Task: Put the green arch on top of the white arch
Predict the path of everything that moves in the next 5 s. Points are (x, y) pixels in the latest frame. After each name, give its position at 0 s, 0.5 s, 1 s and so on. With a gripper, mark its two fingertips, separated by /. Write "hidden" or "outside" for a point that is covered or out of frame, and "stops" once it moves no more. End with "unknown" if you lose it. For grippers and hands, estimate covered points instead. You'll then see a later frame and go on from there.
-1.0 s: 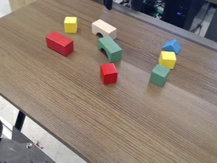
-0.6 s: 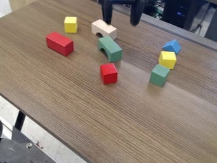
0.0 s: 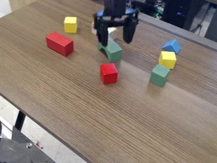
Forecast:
green arch block: (110, 49) (110, 49) (110, 49) (112, 40) (115, 31) (112, 19) (109, 16) (108, 15) (106, 16) (105, 17) (105, 18)
black robot gripper: (105, 46)/(128, 43) (106, 43)/(127, 38) (103, 48)/(124, 43) (106, 42)/(125, 35) (109, 35)/(125, 28) (107, 26)/(121, 18) (106, 22)/(118, 14) (105, 22)/(117, 13) (104, 22)/(115, 14) (102, 23)/(114, 15) (101, 24)/(114, 16)

